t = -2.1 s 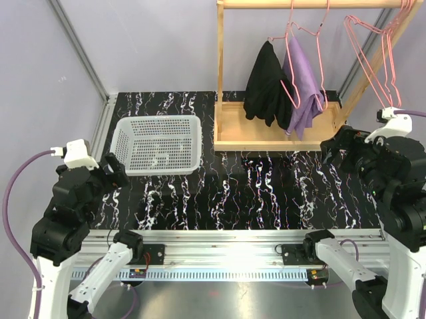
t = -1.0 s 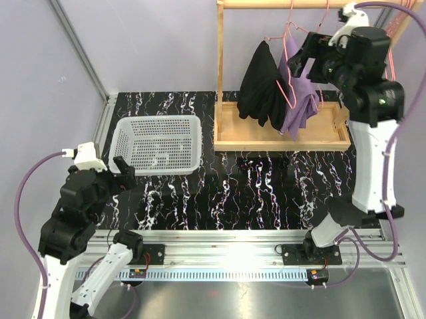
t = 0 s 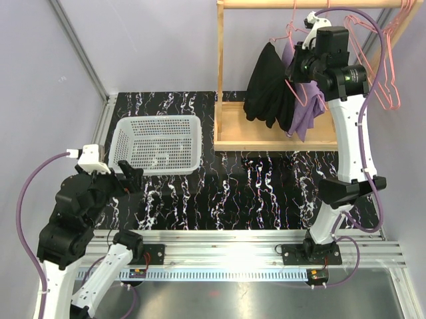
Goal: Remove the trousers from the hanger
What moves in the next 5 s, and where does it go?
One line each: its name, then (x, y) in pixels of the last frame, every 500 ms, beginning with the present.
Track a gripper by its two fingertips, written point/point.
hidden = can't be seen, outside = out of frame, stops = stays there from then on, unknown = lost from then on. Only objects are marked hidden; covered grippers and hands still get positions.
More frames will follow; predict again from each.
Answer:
black trousers: (269, 92) (275, 75) (268, 73) (266, 82) (261, 109) (263, 107) (269, 101) (271, 100) (271, 99) (272, 99) (266, 115)
pink wire hanger: (289, 58) (294, 48) (293, 52) (295, 63) (292, 87) (294, 89) (301, 85) (305, 86) (305, 85) (308, 88) (296, 94)
robot's left gripper: (115, 170)/(142, 168) (116, 170)/(143, 170) (120, 160)/(147, 162) (135, 131)/(160, 137) (189, 122)/(215, 137) (239, 119)/(266, 138) (259, 116)/(284, 135) (265, 112)/(286, 127) (269, 105)/(288, 117) (279, 108)/(280, 108) (267, 111)/(268, 112)
robot's right gripper: (288, 72)/(288, 72) (289, 59)/(290, 59) (288, 61)/(288, 62) (290, 78)/(291, 78) (283, 106)/(284, 106) (284, 106)/(285, 106) (290, 102)/(290, 102) (293, 105)/(294, 105) (292, 104)/(292, 104) (295, 107)/(296, 107) (292, 112)/(292, 112)

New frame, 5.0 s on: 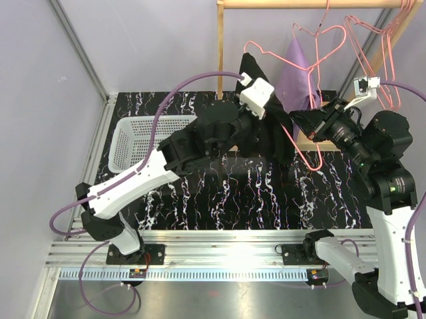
black trousers: (265, 116) (266, 123) (245, 115) (218, 102) (212, 99) (209, 98) (176, 83) (126, 76) (120, 83) (129, 94) (150, 105)
pink wire hanger: (295, 94) (290, 103) (286, 121) (284, 131) (277, 115) (274, 107) (283, 105) (286, 108) (290, 110) (290, 118) (287, 122)
robot's left gripper: (266, 111)/(267, 112) (258, 107)/(259, 108) (227, 88)/(229, 88) (204, 71)/(205, 72) (194, 64)/(196, 64) (197, 57)/(198, 58) (135, 18)/(137, 18) (91, 9)/(93, 8) (70, 11)/(72, 11) (81, 32)/(82, 32) (156, 53)/(157, 53)
robot's right gripper: (292, 112)/(293, 112) (291, 118)/(292, 118) (284, 145)/(285, 145) (282, 147)/(282, 147) (273, 130)/(273, 130) (273, 125)/(273, 125) (281, 122)/(282, 123) (285, 126)/(285, 126) (288, 127)/(289, 127) (289, 135)/(290, 135) (286, 140)/(287, 139)

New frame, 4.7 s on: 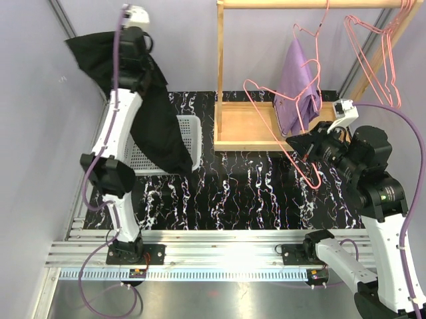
black trousers: (138, 100) (160, 111) (150, 110) (152, 125) (137, 131) (142, 130) (154, 133) (162, 137) (164, 141) (165, 144) (164, 140)
pink wire hanger: (289, 122) (284, 122) (282, 123) (281, 124) (280, 122) (278, 122) (276, 121) (274, 121) (272, 122) stops
robot's left gripper: (118, 44)/(119, 44) (150, 65)/(151, 65) (115, 60)/(117, 60) (129, 94)/(130, 94) (105, 104)/(106, 104) (114, 95)/(115, 94) (132, 96)/(132, 95) (143, 110)/(143, 109) (147, 135)/(147, 134) (145, 139)/(145, 138) (151, 117)/(151, 116)
robot's right gripper: (288, 139)/(288, 139) (285, 139)/(285, 139) (282, 140)/(283, 140) (282, 141)/(282, 141) (280, 139)/(281, 139) (279, 139)/(280, 139) (277, 138)/(278, 138) (275, 138)/(276, 138) (274, 140)/(274, 140) stops

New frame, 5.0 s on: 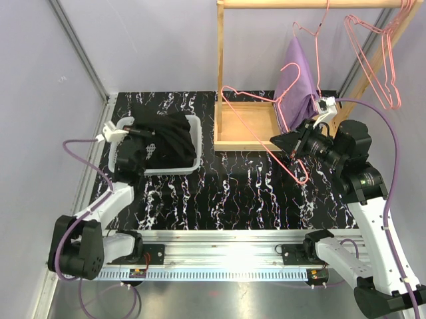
black trousers: (164, 139) (160, 148) stops
pink wire hanger: (270, 122) (269, 122) (269, 122) (269, 122) (269, 121) (269, 120) (279, 109) (286, 75) (282, 55) (274, 51) (275, 52)
robot's left gripper: (150, 119)/(150, 118) (135, 148)/(136, 146) (107, 158)/(122, 139) (127, 121)/(151, 111) (137, 159)/(160, 156) (140, 167)/(162, 166) (141, 162)/(163, 161) (116, 127)/(143, 121) (107, 152)/(134, 145) (110, 157)/(137, 150) (113, 164)/(139, 157)
robot's right gripper: (272, 139)/(272, 139) (271, 139)/(271, 139) (271, 139)/(271, 139) (271, 139)/(271, 139) (270, 139)/(271, 139) (271, 137)/(271, 137) (278, 128)/(278, 128) (287, 92)/(287, 92) (281, 64)/(282, 64) (270, 68)/(271, 68) (263, 73)/(289, 72)

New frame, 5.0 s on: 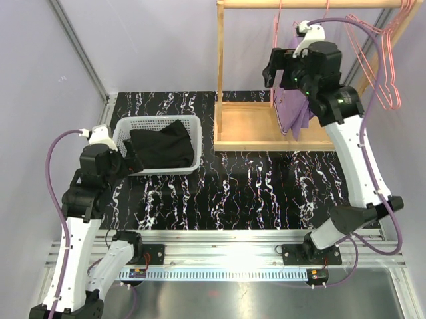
purple trousers: (295, 92) (301, 93) (298, 92) (299, 93) (301, 94) (302, 97) (305, 90) (310, 107) (320, 135) (329, 151) (331, 150)
pink wire hanger: (275, 52) (269, 53) (270, 52) (271, 51) (270, 50) (270, 50) (272, 51) (327, 66) (348, 95) (357, 113) (362, 116)
pink wire hanger: (309, 54) (313, 54) (312, 54) (312, 55) (313, 54) (316, 52) (322, 43) hidden hidden hidden hidden
robot's left gripper: (113, 164)/(139, 157) (119, 157)/(145, 152) (123, 157)/(149, 155) (130, 163)/(154, 161) (134, 164)/(158, 162) (137, 162)/(160, 160) (146, 156)/(169, 156) (202, 136)/(226, 152) (287, 145)/(312, 174) (314, 152)/(337, 180) (316, 143)/(341, 168)
robot's right gripper: (265, 73)/(292, 72) (308, 65)/(339, 68) (304, 76)/(318, 77) (310, 71)/(311, 71) (312, 66)/(312, 66) (314, 58)/(314, 59) (319, 47)/(320, 47) (334, 69)/(335, 69) (340, 110)/(341, 110) (347, 122)/(348, 122) (351, 125)/(352, 125)

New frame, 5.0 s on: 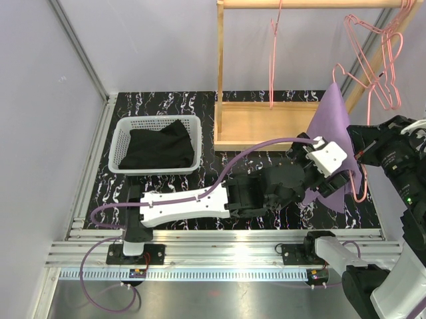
purple trousers: (331, 150) (324, 144) (303, 156) (272, 119) (203, 87) (158, 103) (160, 119) (137, 132) (137, 138) (153, 139) (158, 141)
pink wire hanger: (362, 116) (357, 116) (334, 118) (322, 124) (312, 129) (318, 126) (321, 126) (321, 126) (320, 123) stops
robot's left gripper: (316, 143)/(341, 168) (330, 153)/(330, 153) (296, 146)/(297, 147) (270, 106)/(270, 106) (173, 27)/(174, 27) (144, 75)/(145, 75) (150, 97)/(150, 96) (132, 109)/(132, 109) (137, 115)/(137, 115) (163, 119)/(163, 119) (172, 136)/(173, 137)
robot's right gripper: (351, 125)/(352, 125) (348, 125)/(348, 125) (337, 130)/(338, 130) (323, 139)/(323, 139) (315, 141)/(315, 141) (322, 137)/(322, 137) stops

